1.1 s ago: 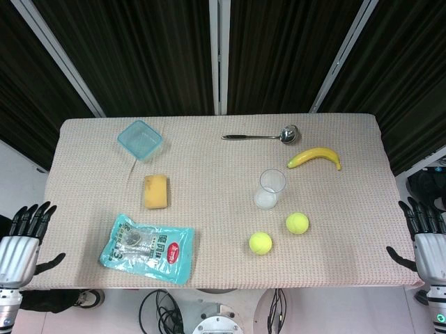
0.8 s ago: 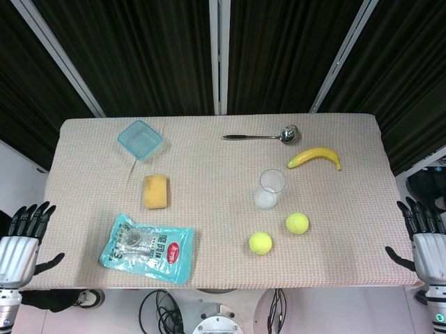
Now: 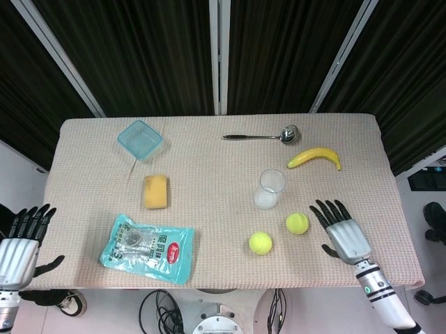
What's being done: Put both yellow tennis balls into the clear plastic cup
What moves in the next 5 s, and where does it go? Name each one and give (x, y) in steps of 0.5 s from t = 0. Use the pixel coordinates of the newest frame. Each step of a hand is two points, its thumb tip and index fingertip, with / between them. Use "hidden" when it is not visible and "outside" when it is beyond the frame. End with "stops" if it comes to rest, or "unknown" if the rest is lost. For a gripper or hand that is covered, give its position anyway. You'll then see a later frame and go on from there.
yellow tennis ball: (297, 223) (297, 223) (297, 225) (292, 195) (277, 179) (269, 188) (267, 196) stops
yellow tennis ball: (260, 243) (260, 243) (260, 243) (260, 243) (260, 243) (260, 243) (260, 243) (260, 243) (260, 242) (256, 234) (265, 197)
left robot hand: (63, 257)/(56, 208) (60, 258)/(51, 209) (59, 257)/(49, 209) (60, 257)/(51, 209) (57, 257)/(46, 209) stops
right robot hand: (323, 246)/(310, 207) (298, 241)/(281, 207) (298, 237)/(287, 215) (291, 206)/(283, 182) (276, 191)/(268, 167) (272, 192)/(262, 159) (268, 215)/(250, 180) (264, 246)/(237, 218) (270, 255)/(245, 229) (261, 245)/(244, 226) (268, 209)/(256, 187)

